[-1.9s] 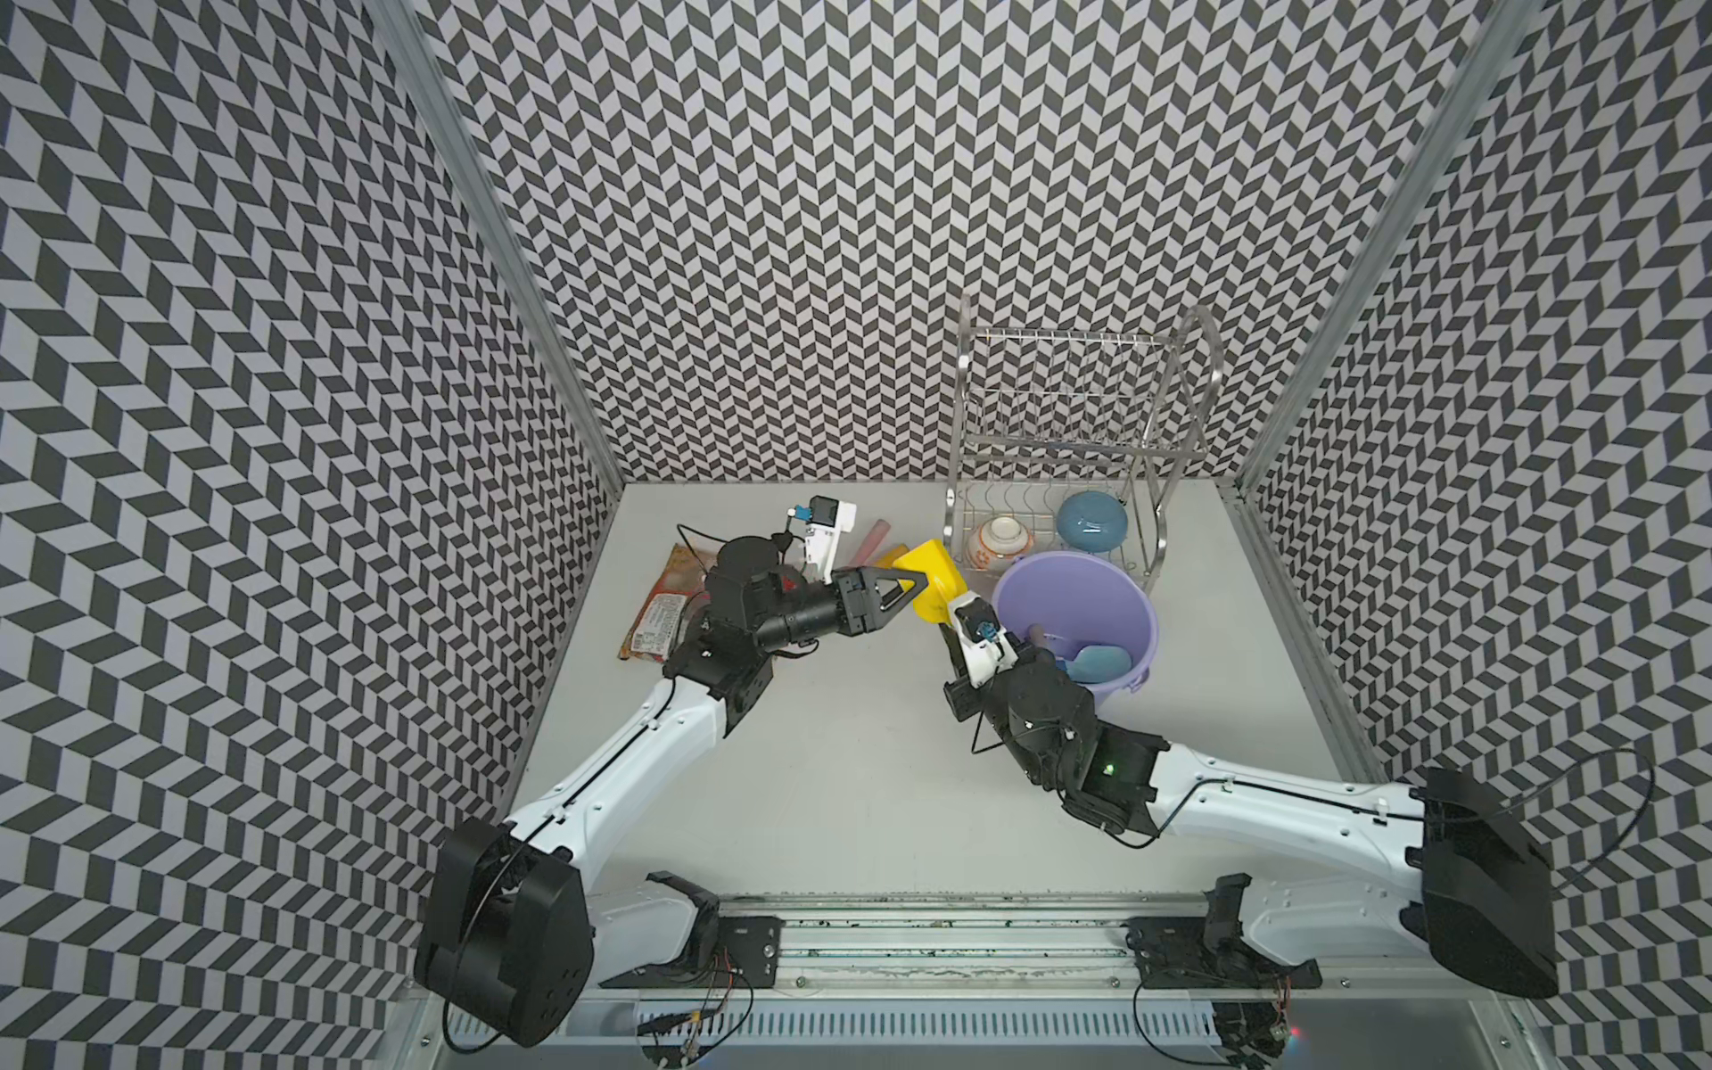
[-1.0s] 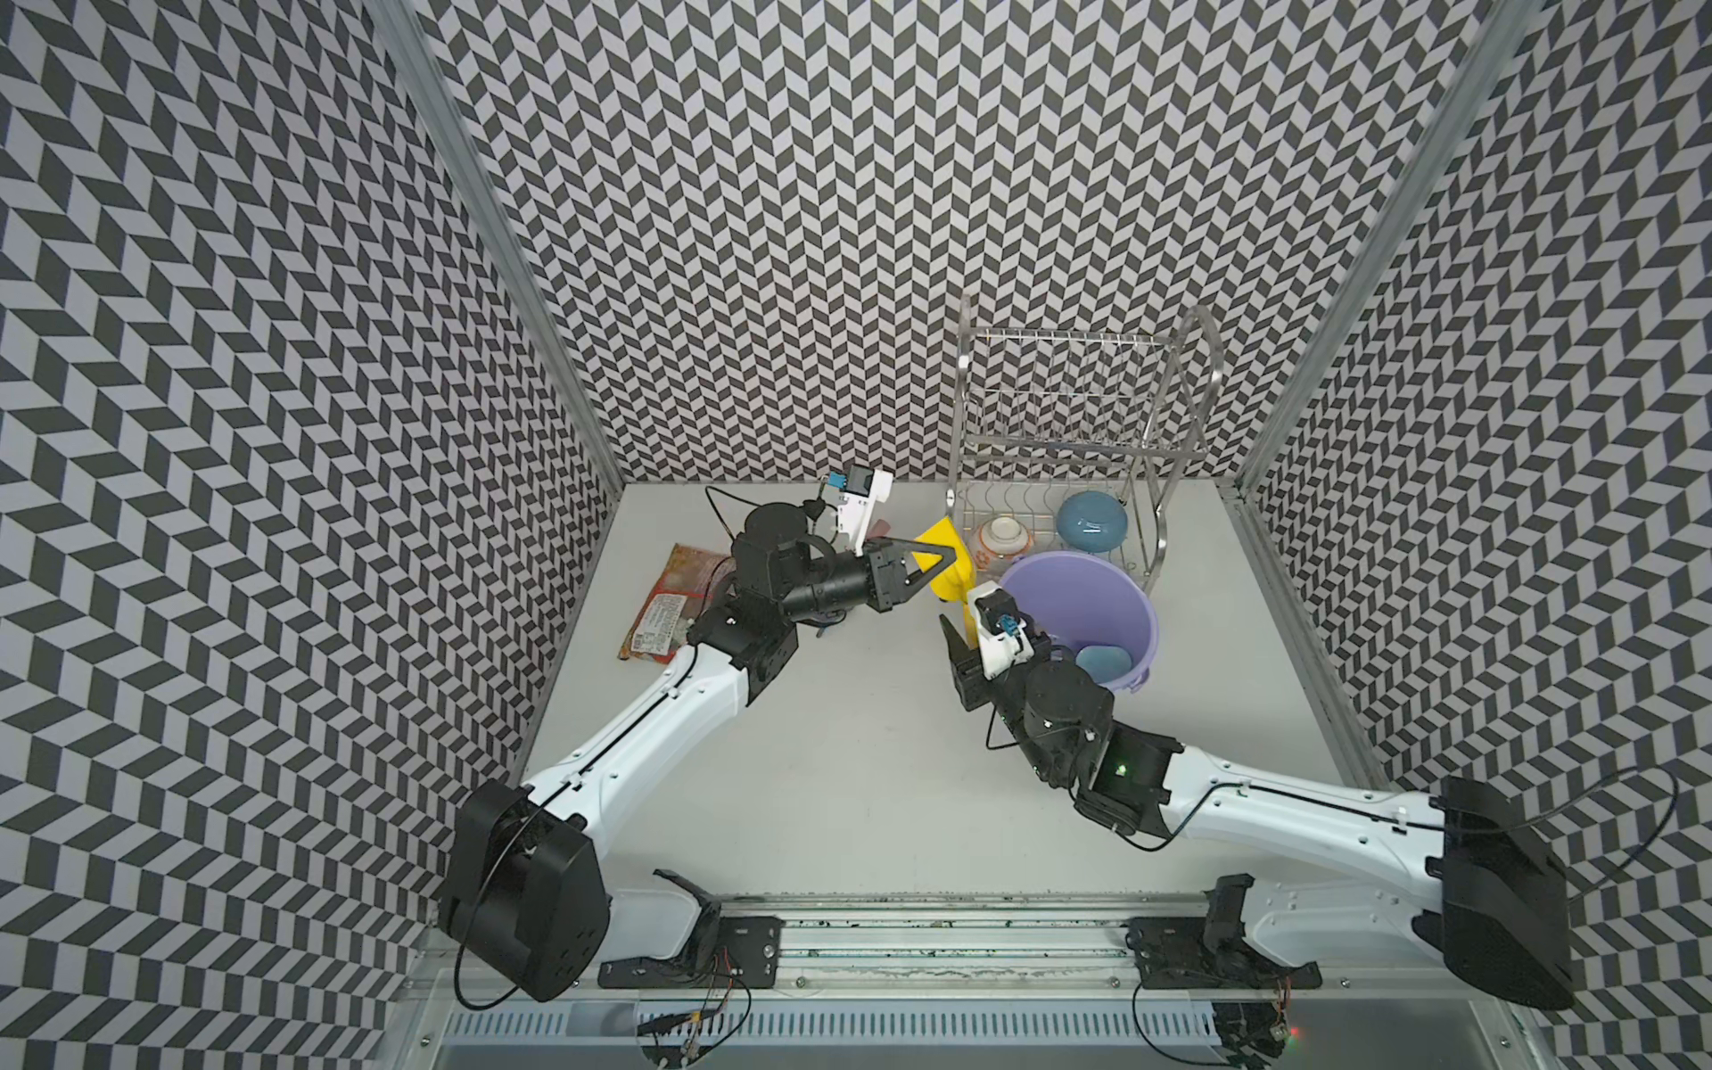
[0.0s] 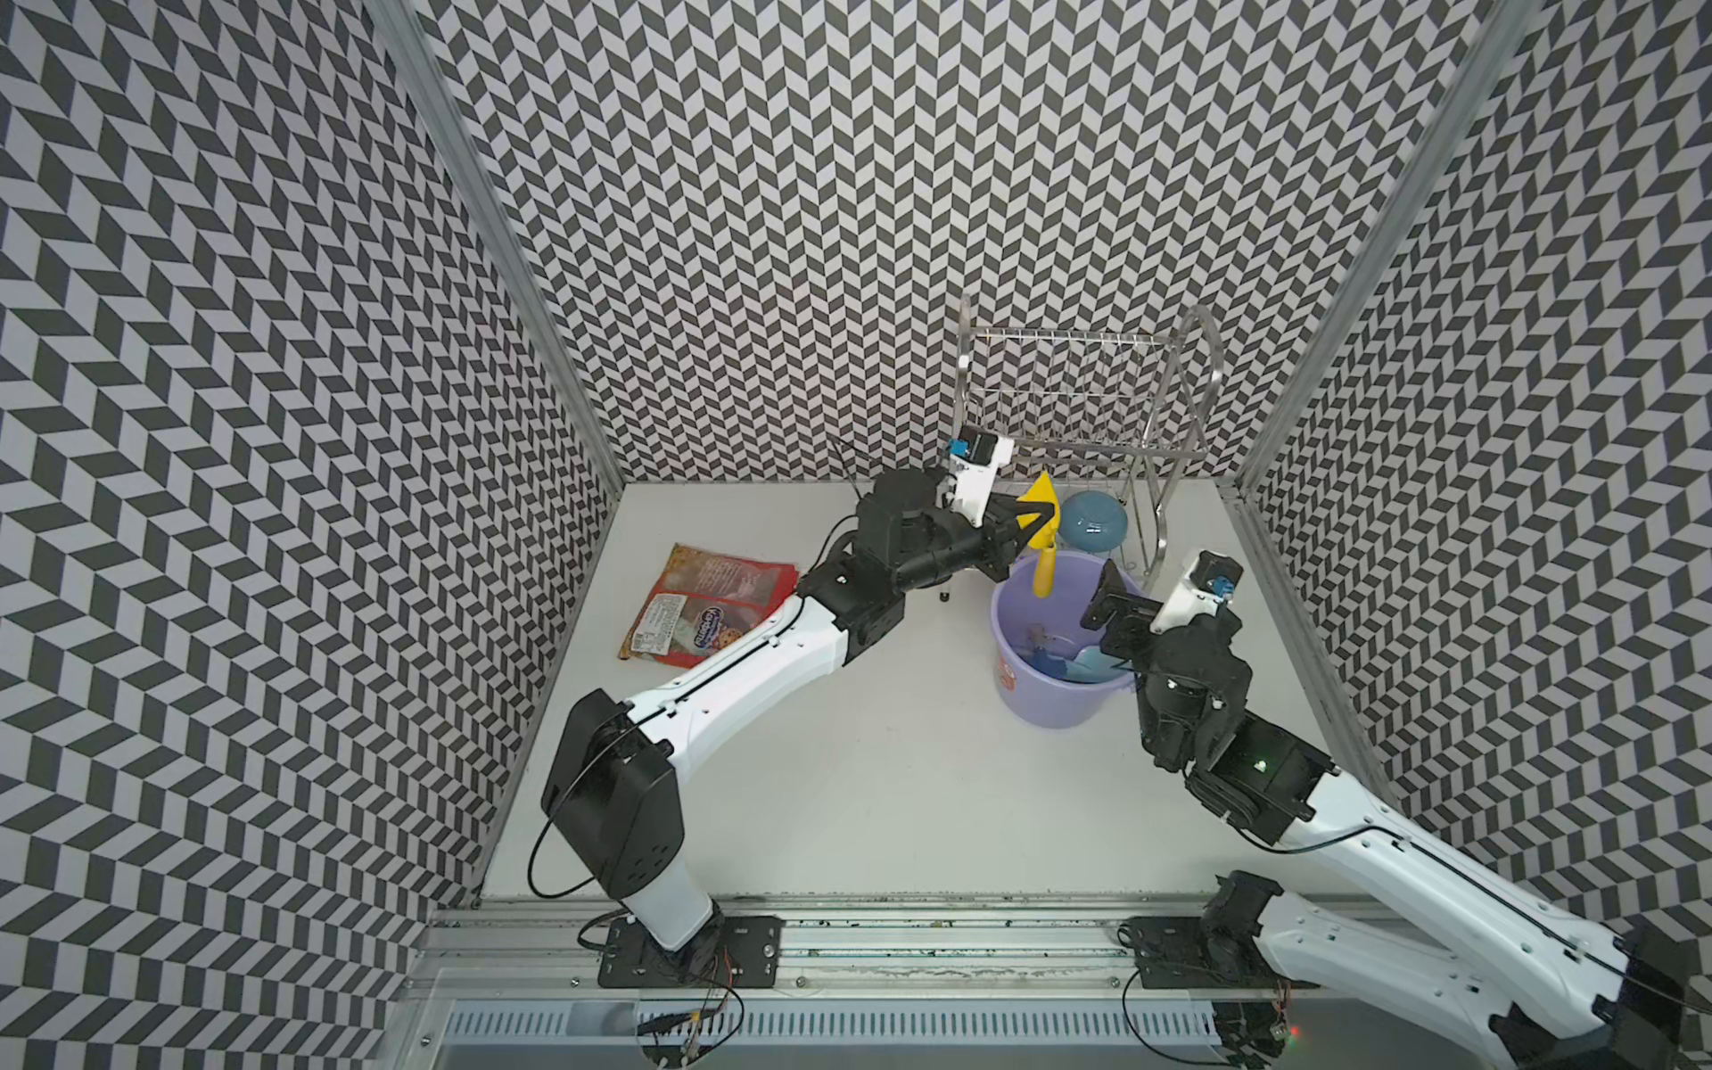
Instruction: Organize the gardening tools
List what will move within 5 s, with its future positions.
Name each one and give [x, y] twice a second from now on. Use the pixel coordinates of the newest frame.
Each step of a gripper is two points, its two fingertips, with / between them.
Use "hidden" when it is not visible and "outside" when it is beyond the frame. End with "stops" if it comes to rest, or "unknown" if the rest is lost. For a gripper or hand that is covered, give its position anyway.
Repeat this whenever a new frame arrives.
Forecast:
yellow toy shovel: [1043, 524] [1054, 560] [1056, 578] [1067, 605] [1083, 644] stops
blue rake with yellow handle: hidden [861, 583] [861, 583] [861, 583] [861, 583] hidden [861, 583] [865, 594] [871, 612] [878, 630] [880, 637]
purple shovel with pink handle: hidden [840, 575] [840, 575] [840, 575] [840, 575] hidden [840, 575] [845, 585] [854, 602] [863, 619] [867, 626]
robot's left gripper: [1046, 506]/[1047, 507] [1061, 546]/[1063, 547] [1064, 571]/[1070, 574] [1047, 563]/[1080, 583] [989, 506]/[1055, 536] [877, 491]/[947, 502] [820, 498]/[886, 497] [827, 513]/[877, 514] [845, 558]/[896, 562] [870, 591]/[917, 597] [855, 607]/[907, 613]

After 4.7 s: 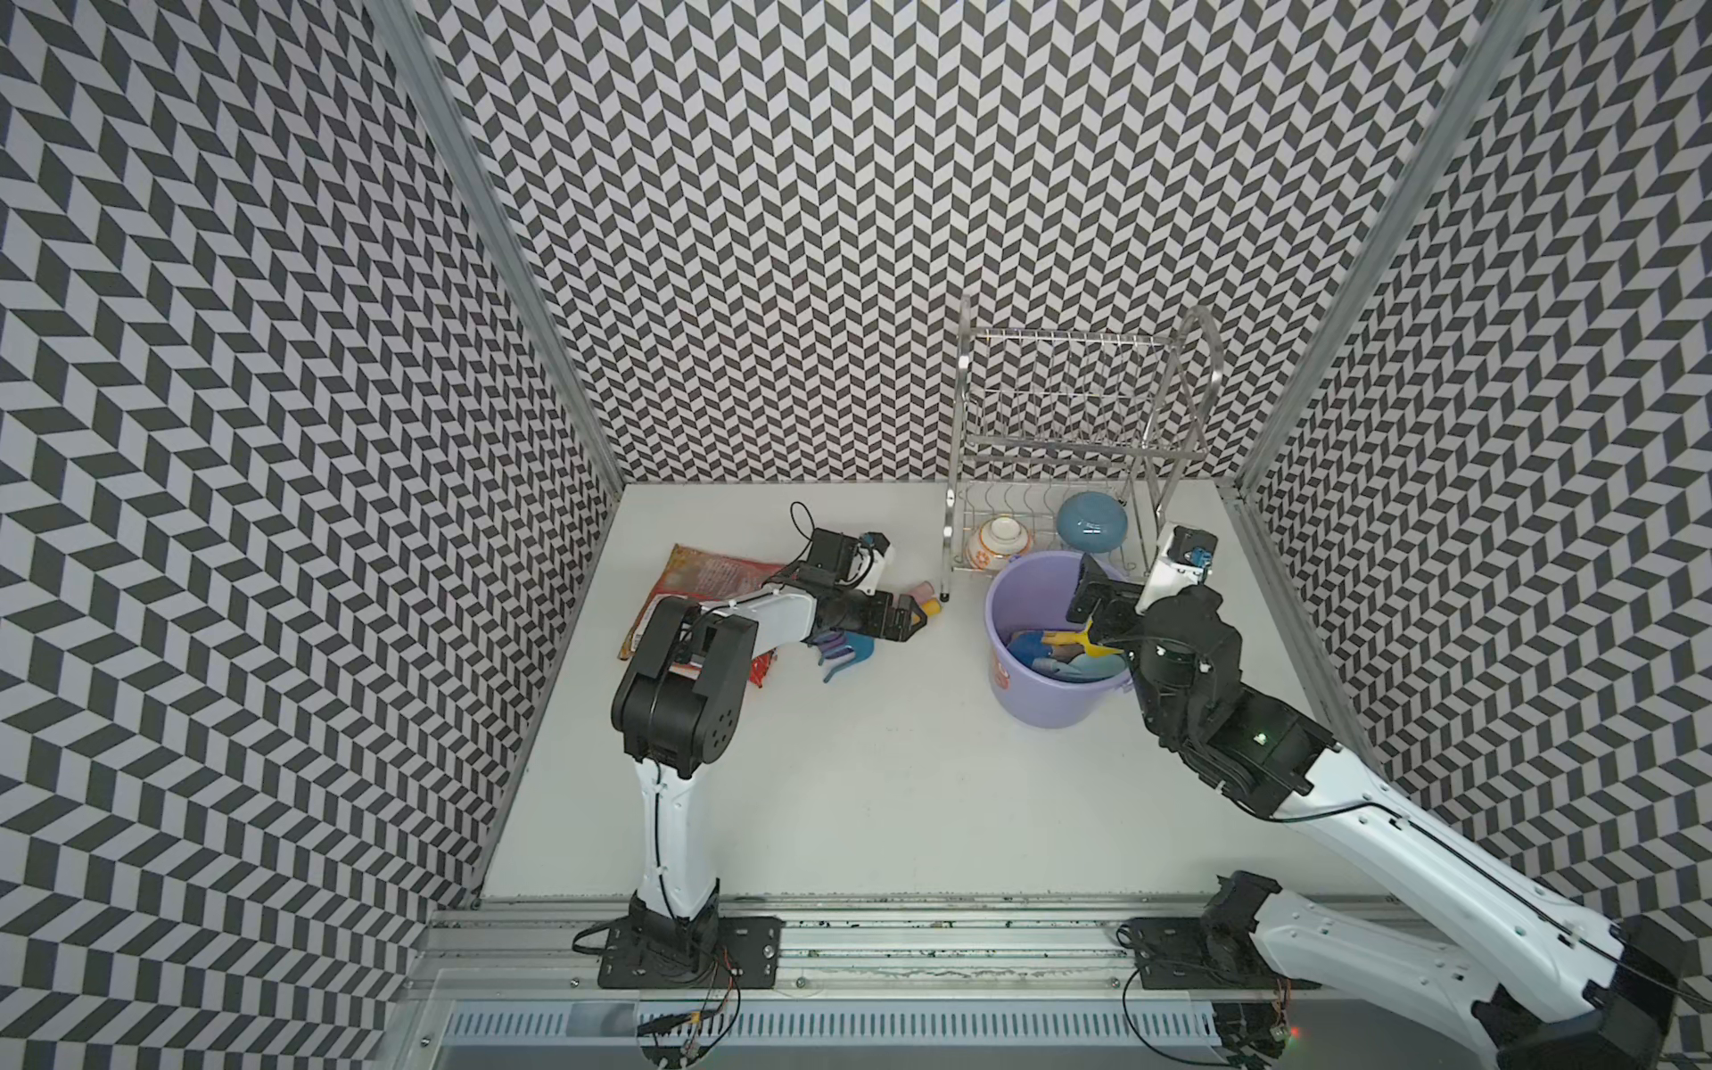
blue rake with yellow handle: [880, 637] [880, 638] [880, 639] [880, 640] [879, 642] [877, 645] [880, 645] [883, 650] [885, 658] [885, 704] [885, 706]
robot's left gripper: [877, 611]/[924, 620] [839, 605]/[887, 605] [795, 656]/[846, 641] [809, 688]/[847, 672] [826, 694]/[856, 679] [828, 707]/[856, 693] [831, 714]/[858, 699] [830, 710]/[861, 693] [822, 700]/[859, 681] [795, 680]/[836, 657] [779, 675]/[831, 647]
robot's right gripper: [1086, 557]/[1167, 570] [1078, 560]/[1158, 570] [984, 582]/[1059, 565] [950, 598]/[1014, 574] [908, 613]/[947, 591] [886, 630]/[906, 617] [896, 623]/[912, 614] [893, 614]/[910, 606] [892, 627]/[908, 619] [890, 681]/[907, 669] [880, 688]/[916, 657]

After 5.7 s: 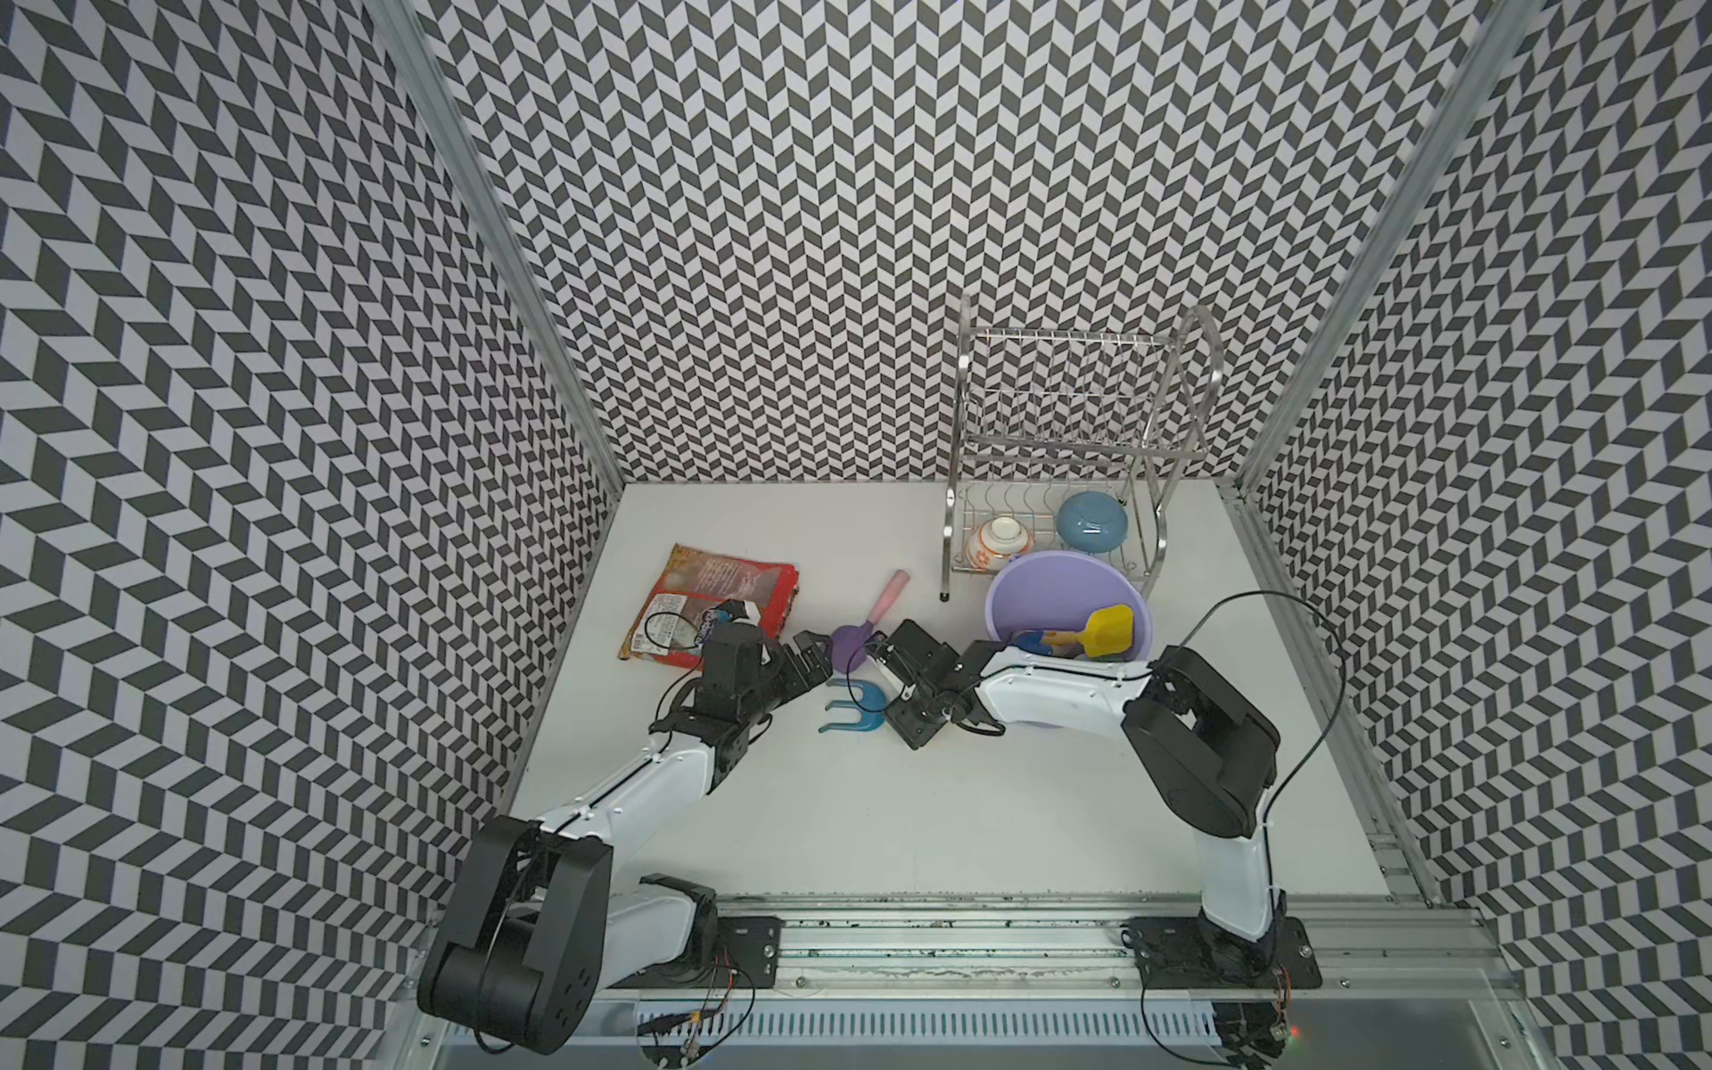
blue rake with yellow handle: [885, 709] [891, 718] [899, 701] [923, 615] [944, 595] [956, 583] [974, 562] [1019, 552] [1047, 561] [1050, 598] [1051, 613]
robot's left gripper: [776, 672]/[828, 643] [765, 667]/[817, 637] [770, 635]/[820, 607] [846, 590]/[889, 584] [927, 574]/[957, 579] [956, 573]/[961, 575] [973, 551]/[974, 552] [1017, 503]/[1018, 504] [1060, 550]/[1061, 551] [1061, 572]/[1066, 576] [1043, 570]/[1076, 593]
robot's right gripper: [898, 725]/[925, 695] [888, 746]/[891, 743] [901, 702]/[907, 696] [926, 642]/[934, 637] [939, 625]/[947, 621] [953, 625]/[961, 621] [952, 623]/[986, 610] [1001, 605]/[1079, 599] [1095, 601]/[1171, 623] [1107, 597]/[1182, 624] [1113, 598]/[1187, 625]

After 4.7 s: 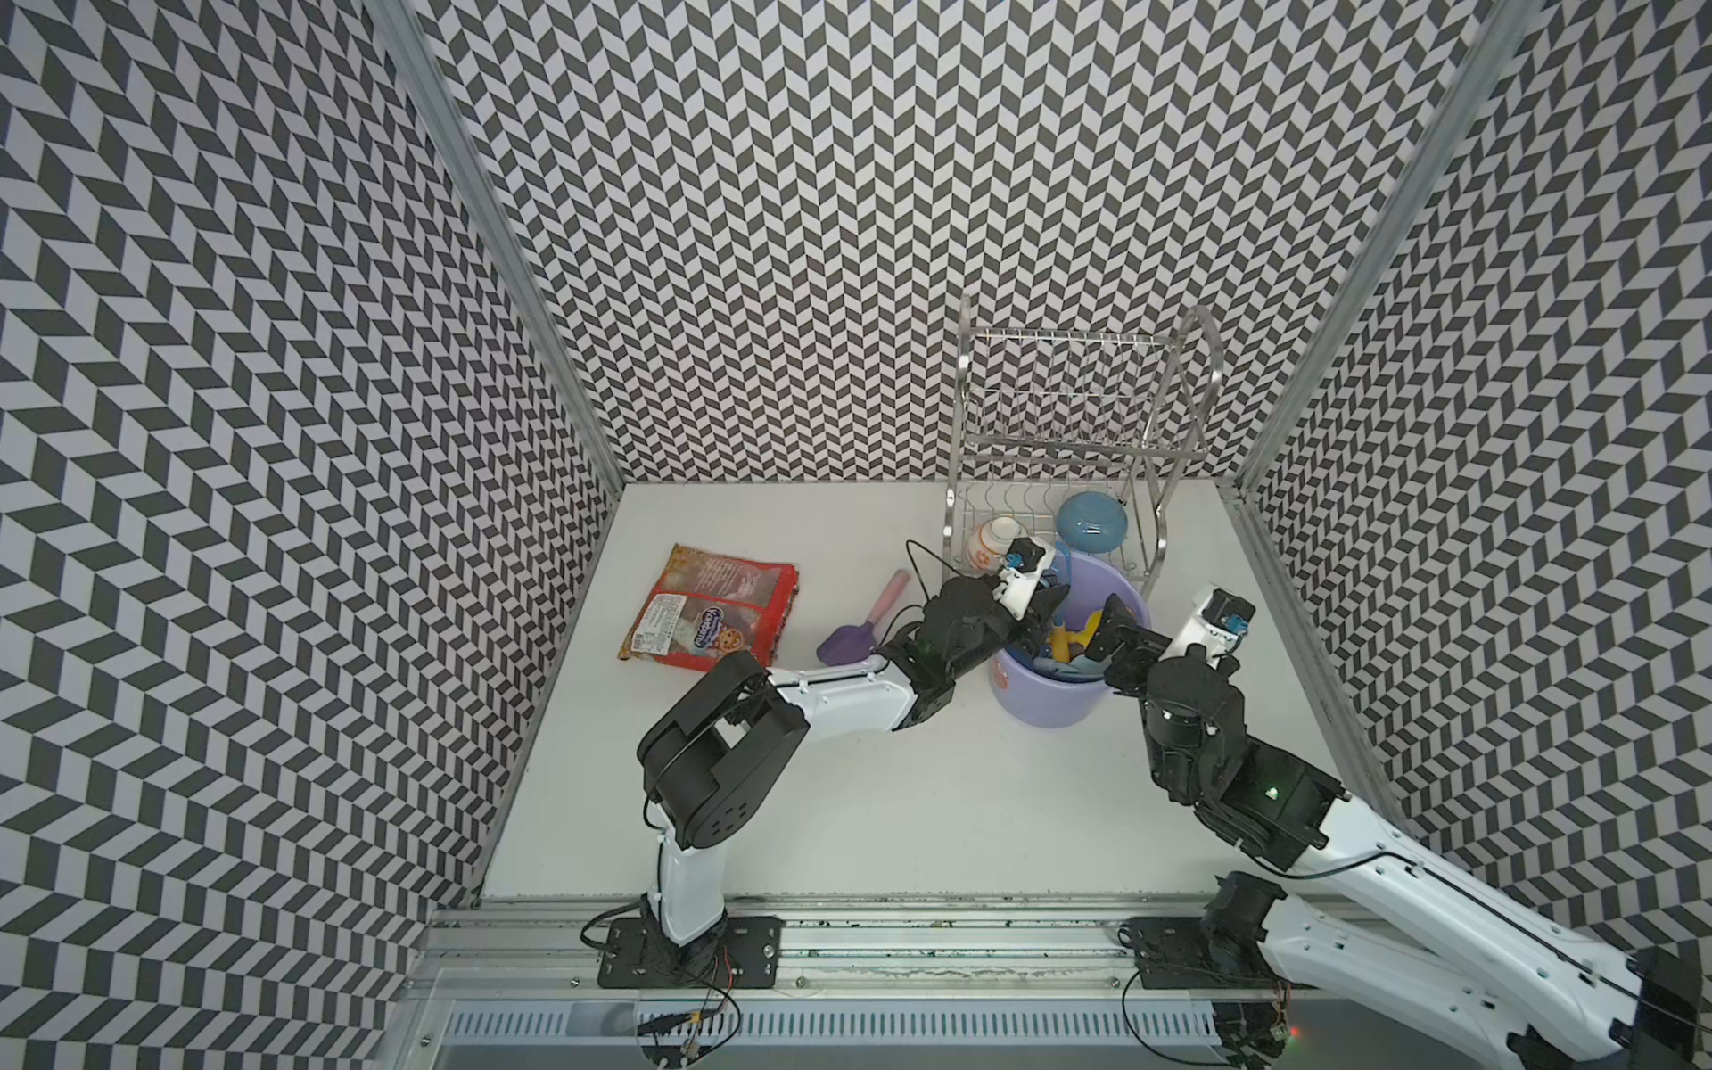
robot's left gripper: [1057, 580]/[1066, 587] [1024, 559]/[1078, 592] [938, 535]/[1012, 556] [801, 549]/[871, 537] [829, 540]/[890, 529] [864, 563]/[920, 561] [892, 589]/[944, 594] [910, 623]/[953, 632] [911, 649]/[957, 659] [863, 629]/[907, 630] [844, 685]/[881, 687]
robot's right gripper: [1112, 598]/[1186, 626] [1105, 600]/[1180, 625] [1061, 599]/[1139, 608] [966, 578]/[1040, 567] [966, 582]/[1040, 571] [979, 584]/[1055, 575] [983, 583]/[1058, 576] [990, 586]/[1067, 580] [994, 592]/[1070, 586] stops

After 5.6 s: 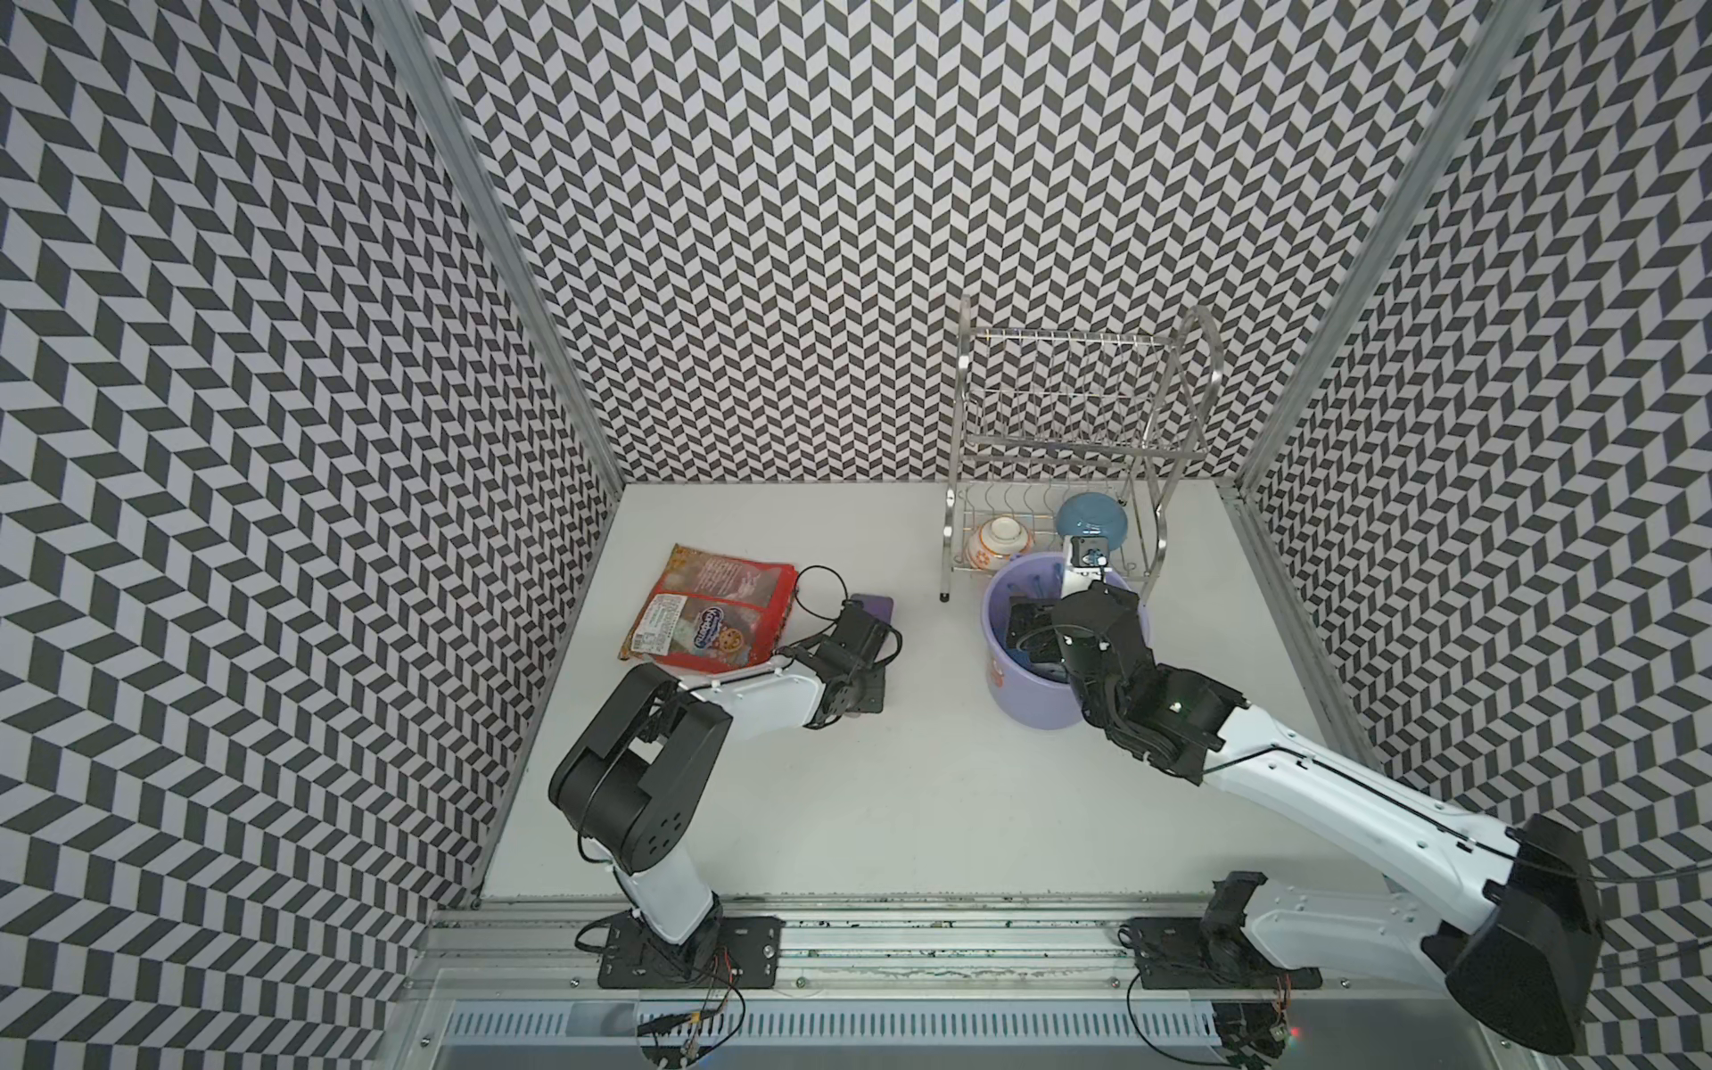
purple shovel with pink handle: [872, 642] [887, 540] [954, 541] [995, 557] [1006, 572] [1067, 540] [1062, 602] [1045, 627] stops
robot's left gripper: [853, 684]/[864, 685] [865, 583]/[879, 585] [926, 590]/[938, 599] [960, 608]/[971, 620] [948, 591]/[996, 642] [898, 560]/[969, 606] [829, 556]/[902, 574] [804, 561]/[878, 570] [786, 562]/[860, 564] [705, 576]/[779, 556] [662, 626]/[733, 602]
robot's right gripper: [1015, 588]/[1092, 586] [1007, 576]/[1079, 569] [996, 552]/[1051, 539] [1008, 550]/[1037, 542] [1023, 545]/[1027, 544] [1092, 512]/[1097, 512] [1074, 572]/[1078, 571] [1047, 610]/[1051, 609] [1027, 621]/[1046, 617] [1072, 543]/[1153, 550] [1224, 586]/[1299, 626]

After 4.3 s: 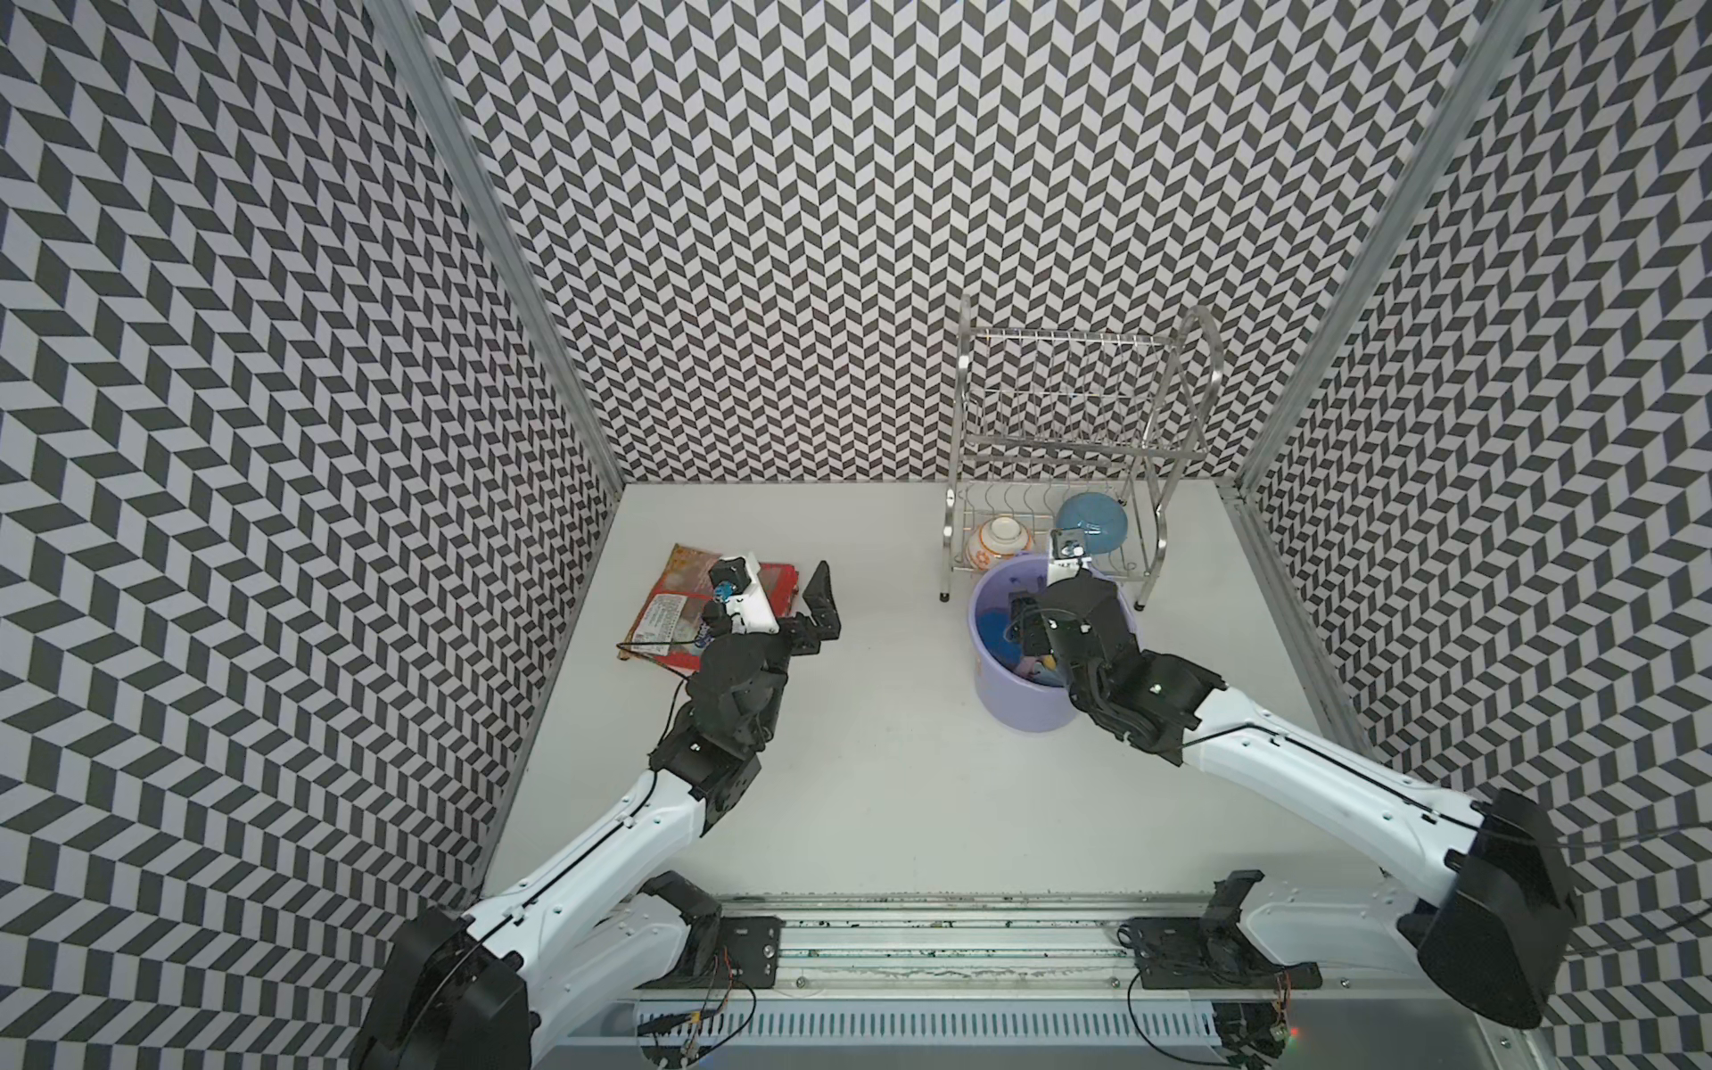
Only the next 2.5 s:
robot's left gripper: [747, 574]/[821, 565] [665, 602]/[735, 575] [653, 628]/[726, 610] [677, 628]/[748, 622] [685, 610]/[754, 608] [686, 610]/[755, 609]
robot's right gripper: [1018, 585]/[1078, 579] [1207, 537]/[1286, 574] [1195, 616]/[1265, 649] [1170, 622]/[1240, 644] [1149, 620]/[1218, 630] [1144, 609]/[1213, 618]

